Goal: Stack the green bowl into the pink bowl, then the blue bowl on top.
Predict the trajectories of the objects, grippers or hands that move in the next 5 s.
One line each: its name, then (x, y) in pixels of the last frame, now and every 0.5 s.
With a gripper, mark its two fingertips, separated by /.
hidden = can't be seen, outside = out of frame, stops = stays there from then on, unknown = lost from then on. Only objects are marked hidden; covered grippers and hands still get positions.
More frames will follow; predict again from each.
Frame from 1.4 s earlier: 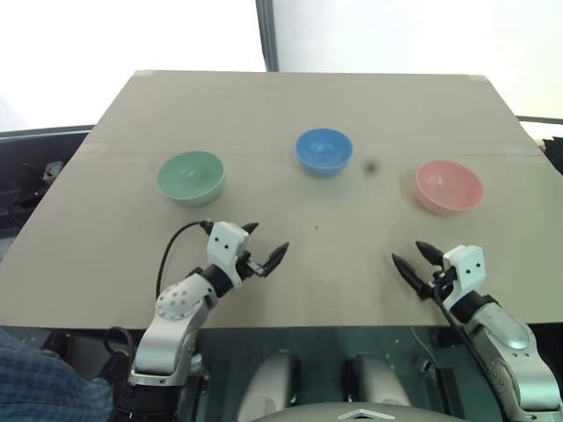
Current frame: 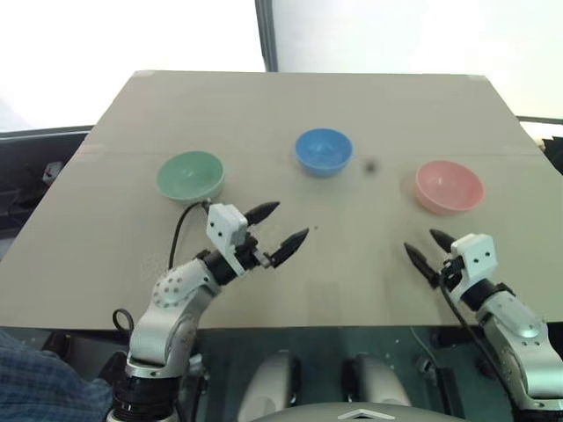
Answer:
pink bowl: (449, 186) (448, 185) (447, 183) (431, 184) (333, 223) (327, 231) stops
green bowl: (191, 178) (191, 178) (191, 178) (191, 178) (191, 178) (191, 178) (191, 178) (191, 178) (188, 177) (183, 170) (283, 191)
left gripper: (280, 202)/(309, 229) (294, 202)/(320, 234) (298, 204)/(323, 237) (299, 204)/(324, 238) (279, 212)/(304, 244) (268, 203)/(295, 232) (231, 185)/(262, 207) (194, 173)/(227, 184) (190, 184)/(207, 194) (174, 180)/(183, 188) (275, 217)/(275, 226)
right gripper: (429, 229)/(404, 243) (435, 210)/(413, 223) (435, 196)/(418, 209) (421, 193)/(409, 205) (345, 238)/(338, 251) (351, 207)/(340, 243) (386, 168)/(369, 214) (391, 178)/(372, 220) stops

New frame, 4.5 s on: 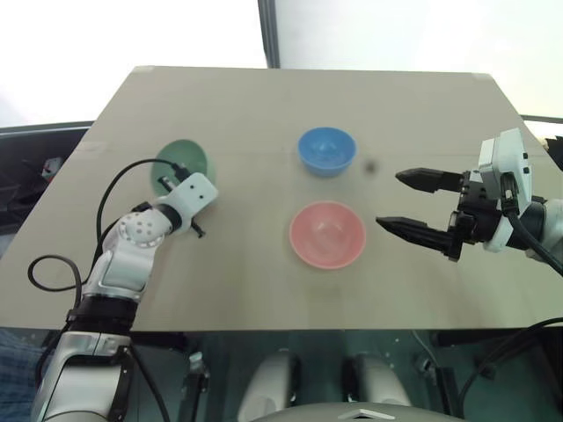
green bowl: (183, 170) (283, 191) (334, 211) (323, 225) (329, 230) (324, 232) (322, 232) (320, 232) (318, 232) (325, 233) (325, 233)
blue bowl: (324, 152) (324, 152) (324, 152) (324, 152) (324, 152) (317, 151) (314, 136) (312, 120) (301, 151) (324, 229) (326, 230)
left gripper: (174, 180)/(183, 188) (275, 217)/(275, 226) (330, 209)/(324, 235) (314, 147)/(323, 188) (235, 171)/(253, 192) (203, 177)/(227, 196) (205, 176)/(229, 195) (207, 175)/(231, 194) (222, 171)/(244, 191) (242, 157)/(259, 181) (243, 187)/(260, 209)
right gripper: (395, 175)/(376, 219) (395, 177)/(375, 220) (395, 179)/(375, 222) (392, 181)/(374, 225) (376, 156)/(355, 193) (320, 159)/(309, 178) (320, 149)/(310, 166) (319, 139)/(312, 153) (314, 172)/(304, 191) (318, 224)/(332, 258) (362, 197)/(355, 236)

